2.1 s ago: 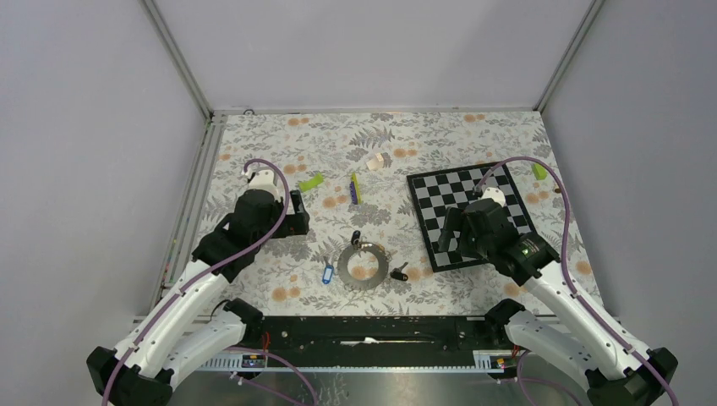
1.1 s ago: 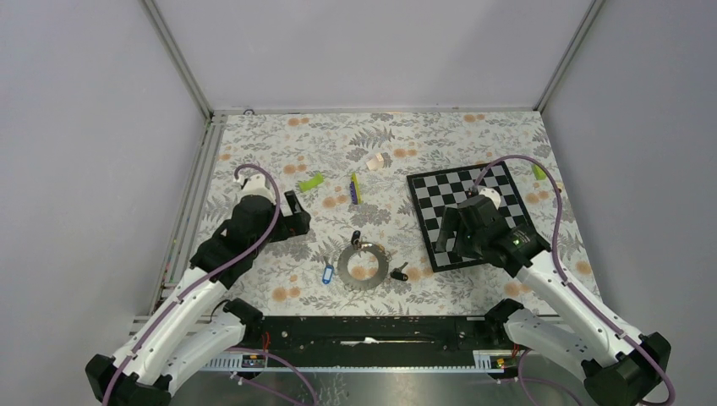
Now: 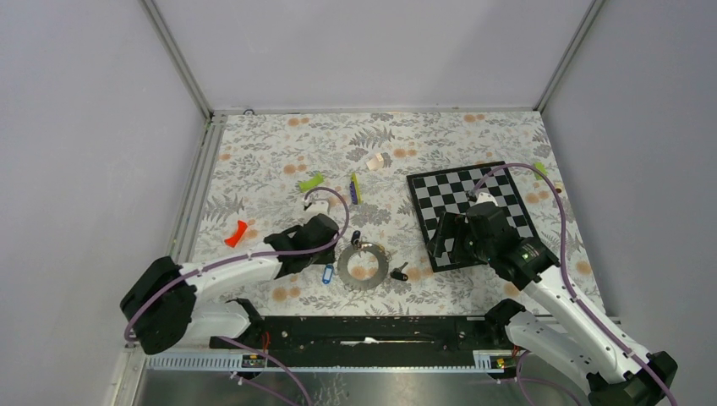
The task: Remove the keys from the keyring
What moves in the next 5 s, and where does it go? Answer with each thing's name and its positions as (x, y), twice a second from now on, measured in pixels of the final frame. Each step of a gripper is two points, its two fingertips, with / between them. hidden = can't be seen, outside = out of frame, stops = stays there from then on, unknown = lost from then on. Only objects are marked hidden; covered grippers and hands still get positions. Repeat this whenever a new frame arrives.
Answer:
large metal keyring with tagged keys: (363, 266) (363, 266) (363, 266) (363, 266) (363, 266) (363, 266) (362, 266) (363, 264) (368, 261) (396, 260) (411, 256)
robot's left gripper: (326, 252)/(333, 252) (332, 245)/(341, 246) (327, 252)/(345, 255) (331, 251)/(349, 254) (330, 238)/(350, 240) (307, 229)/(331, 231) (302, 233)/(327, 236) stops
robot's right gripper: (429, 246)/(458, 250) (428, 247)/(458, 251) (428, 249)/(457, 253) (428, 249)/(457, 253) (406, 266)/(431, 267) (391, 269)/(406, 266) (380, 270)/(390, 269) (393, 269)/(393, 269) (397, 255)/(397, 255) (416, 238)/(416, 238) (422, 224)/(422, 224)

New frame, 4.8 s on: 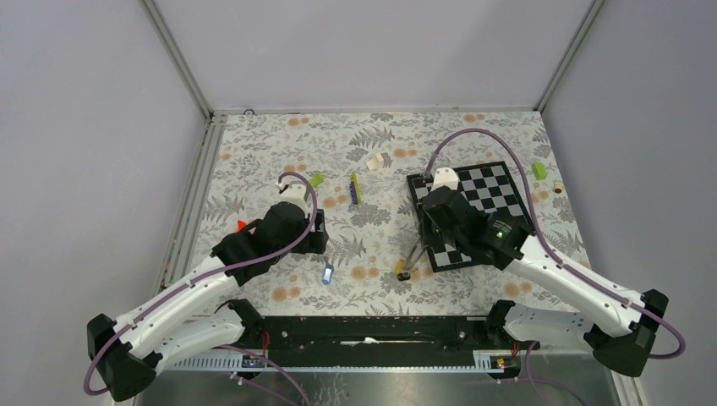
large metal keyring with tagged keys: (412, 259) (409, 250) (400, 248) (407, 241) (407, 247) (402, 249) (396, 253) stops
robot's left gripper: (301, 233)/(326, 235) (299, 225)/(329, 230) (326, 207)/(353, 216) (343, 206)/(362, 216) (364, 215)/(371, 220) (371, 214)/(378, 224) (380, 231)/(384, 248) (390, 251)/(390, 260) (395, 257)/(395, 267) (396, 248)/(398, 257) (394, 241)/(396, 248)
robot's right gripper: (421, 227)/(421, 227) (420, 223)/(420, 223) (415, 224)/(415, 224) (415, 219)/(415, 219) (415, 217)/(415, 217) (410, 221)/(410, 221) (402, 229)/(402, 229) stops

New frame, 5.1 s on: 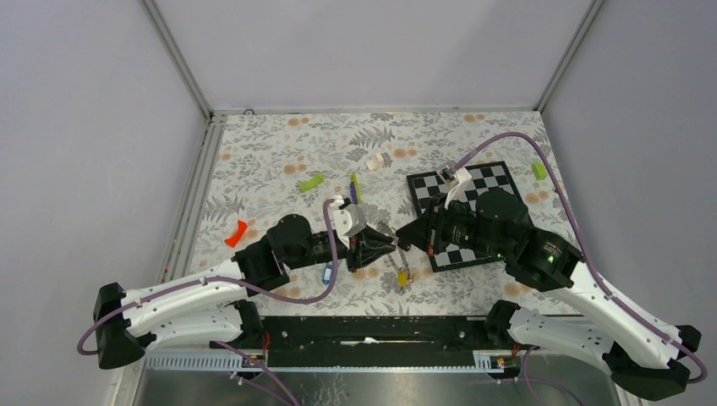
large metal keyring with tagged keys: (398, 255) (395, 254) (395, 254) (395, 255) (393, 258) (392, 255) (394, 255) (396, 255) (393, 255) (385, 256) (380, 255)
robot's left gripper: (393, 239)/(396, 246) (395, 238)/(398, 246) (392, 234)/(397, 248) (388, 234)/(393, 248) (384, 234)/(389, 249) (389, 237)/(394, 253) (394, 237)/(398, 250) (396, 242)/(397, 246) (393, 243)/(393, 244) (387, 241)/(387, 241) (380, 234)/(380, 234)

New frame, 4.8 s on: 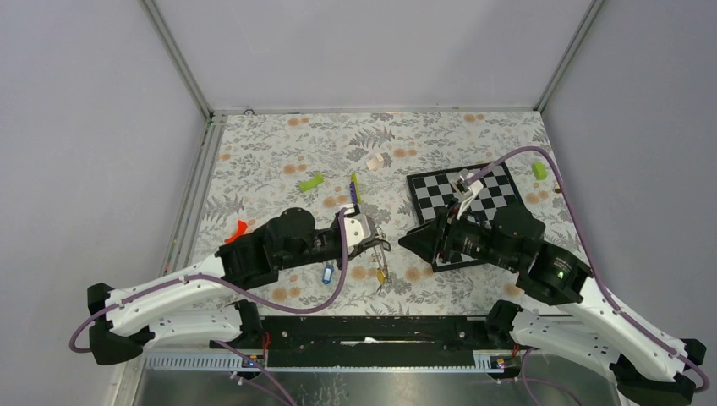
large metal keyring with tagged keys: (380, 256) (381, 255) (382, 253) (384, 254) (384, 255) (387, 256) (387, 259) (387, 261) (388, 264) (389, 265) (395, 269)
robot's left gripper: (380, 239)/(381, 240) (382, 227)/(383, 228) (381, 229)/(381, 230) (384, 234)/(385, 234) (385, 236)/(385, 237) (386, 242)/(386, 243) (387, 248)/(387, 249) (388, 251)/(388, 252) (389, 250)/(389, 251) (391, 252)/(391, 253) (386, 254)/(386, 259)
robot's right gripper: (399, 239)/(406, 233) (384, 245)/(392, 237) (395, 246)/(400, 240) (389, 249)/(395, 238) (395, 250)/(400, 238) (396, 260)/(401, 242) (393, 262)/(396, 247) (391, 260)/(393, 252) (397, 256)/(397, 256) stops

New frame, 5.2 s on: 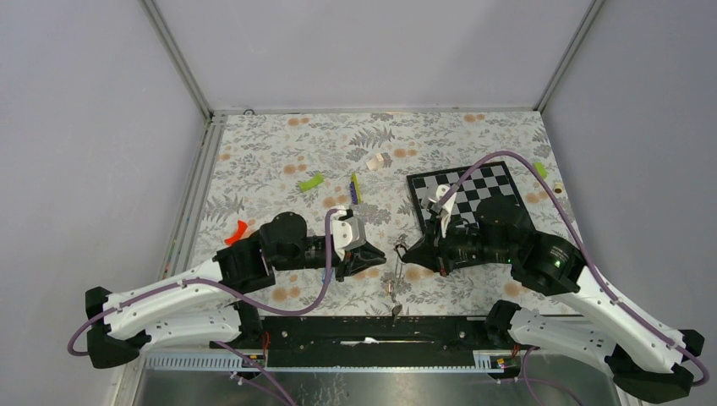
robot's left gripper: (386, 255)/(387, 260) (385, 256)/(386, 261) (384, 246)/(387, 263) (389, 256)/(389, 259) (389, 262)/(390, 271) (392, 257)/(393, 270) (397, 256)/(398, 269) (400, 264)/(400, 265) (391, 262)/(391, 262) (380, 256)/(380, 257) (377, 252)/(377, 252)

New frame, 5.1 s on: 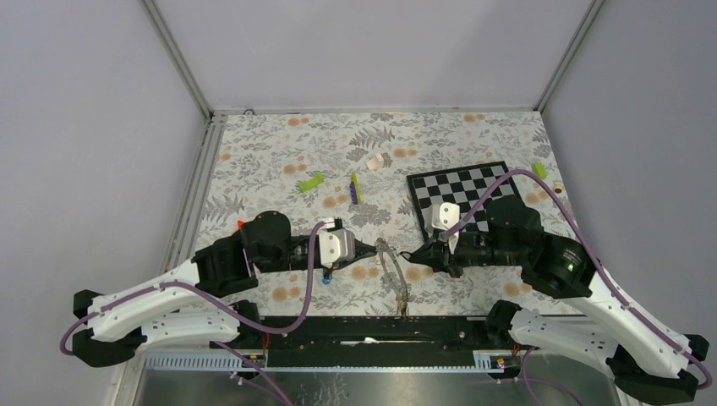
large metal keyring with tagged keys: (393, 271) (395, 269) (364, 278) (348, 299) stops
robot's left gripper: (377, 250)/(377, 251) (377, 250)/(377, 251) (375, 250)/(375, 251) (371, 241)/(371, 241) (343, 248)/(357, 258) (334, 293)/(355, 299) (333, 322)/(350, 324) (341, 322)/(352, 323) (335, 321)/(350, 320) (335, 322)/(345, 322) (342, 319)/(342, 319)

